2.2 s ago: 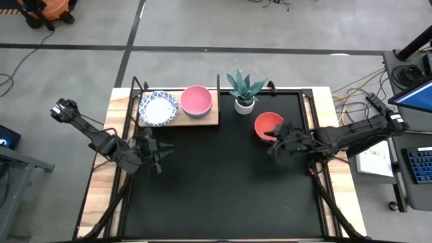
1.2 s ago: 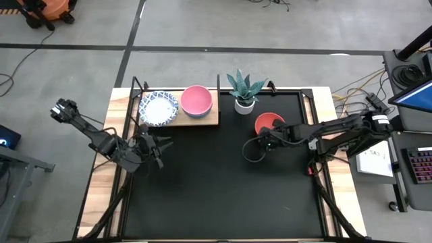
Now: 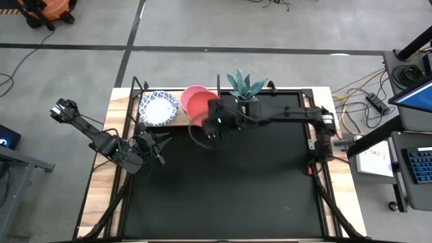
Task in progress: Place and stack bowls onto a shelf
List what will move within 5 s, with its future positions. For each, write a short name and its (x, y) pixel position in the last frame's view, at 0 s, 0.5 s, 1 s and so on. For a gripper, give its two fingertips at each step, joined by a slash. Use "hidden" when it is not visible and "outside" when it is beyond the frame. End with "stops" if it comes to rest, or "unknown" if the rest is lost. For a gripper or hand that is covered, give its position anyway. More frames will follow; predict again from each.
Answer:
red bowl: (204, 109) (197, 96) (197, 97) stops
left gripper: (172, 138)/(170, 132) (172, 138)/(170, 132) (172, 138)/(170, 132) (172, 138)/(170, 132) (172, 138)/(170, 132) (174, 138)/(171, 132) (175, 138)/(172, 132) (190, 129)/(187, 124) (208, 105)/(205, 100) (213, 91)/(210, 86) (212, 89)/(209, 84)
right gripper: (206, 115)/(204, 122) (193, 104)/(192, 111) (190, 105)/(188, 110) (187, 106)/(184, 110) (184, 107)/(180, 110) (191, 108)/(189, 111) (199, 110)/(198, 112) (219, 124)/(218, 126) (231, 134)/(231, 136) stops

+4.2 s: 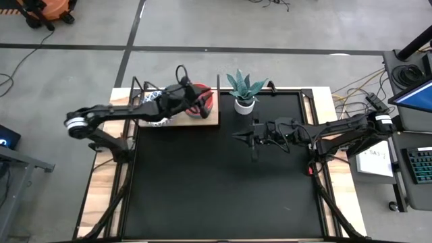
left gripper: (213, 92)/(211, 88) (212, 90)/(210, 85) (211, 88)/(209, 83) (210, 85)/(208, 81) (188, 108)/(186, 103) (170, 128)/(168, 123) (168, 134)/(168, 129) (170, 134)/(169, 128) stops
right gripper: (232, 134)/(232, 136) (232, 135)/(232, 137) (233, 136)/(233, 138) (234, 136)/(234, 138) (250, 136)/(250, 138) (264, 137)/(264, 139) (269, 139)/(269, 141) (271, 140)/(271, 143) (274, 142)/(274, 144) stops

